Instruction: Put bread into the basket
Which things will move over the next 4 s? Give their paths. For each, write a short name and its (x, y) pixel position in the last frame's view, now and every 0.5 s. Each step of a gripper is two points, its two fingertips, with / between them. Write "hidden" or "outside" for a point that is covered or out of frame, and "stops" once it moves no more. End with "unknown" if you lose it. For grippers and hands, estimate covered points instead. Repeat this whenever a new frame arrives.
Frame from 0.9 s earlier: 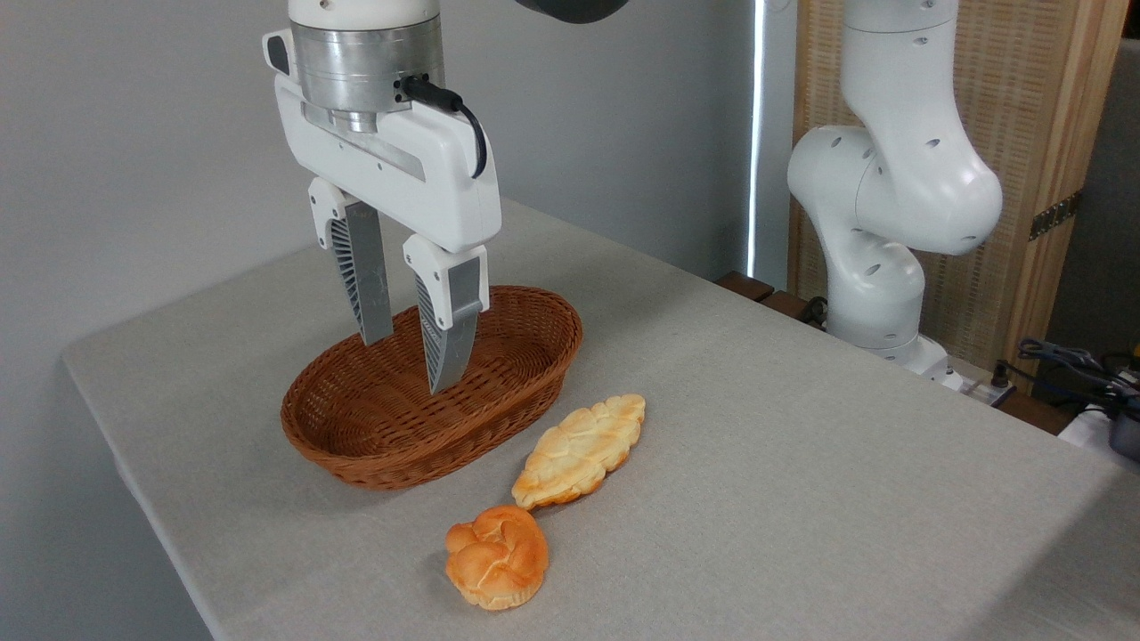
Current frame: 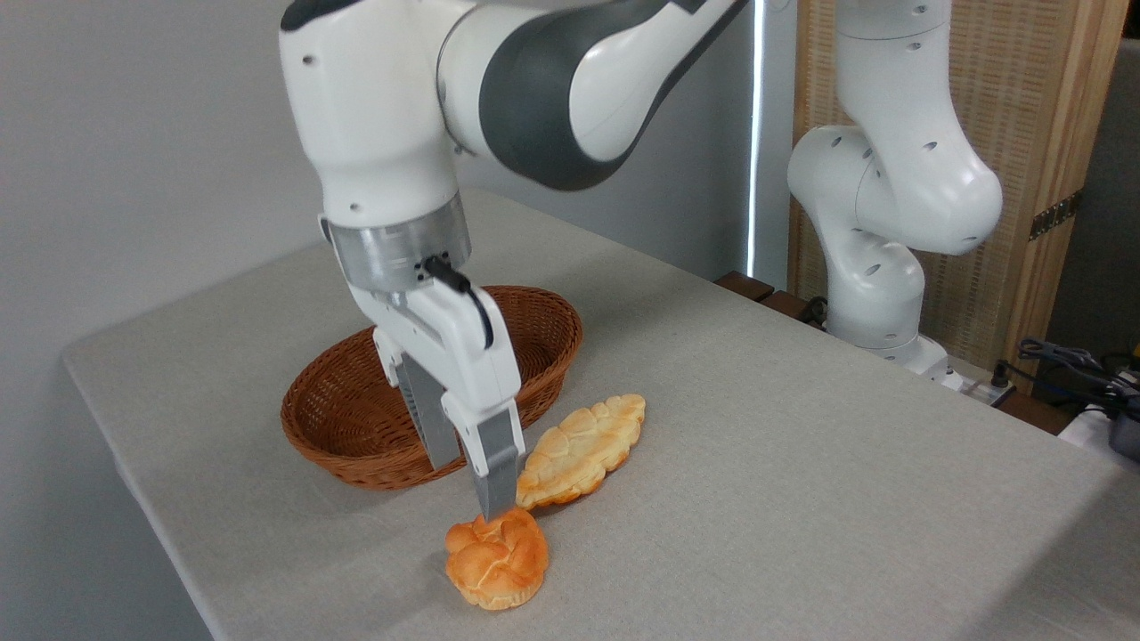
round knotted bread roll: (497, 557) (497, 557) (494, 556) (491, 553) (490, 553) (431, 479) (396, 423) (410, 415) (411, 404)
robot gripper: (445, 465)/(499, 518) (458, 506)/(511, 561) (471, 529)/(525, 586) (472, 533)/(524, 587) (475, 538)/(514, 577) (419, 463)/(451, 499) (377, 390)/(408, 429) (381, 369)/(417, 415) (383, 372)/(426, 424)

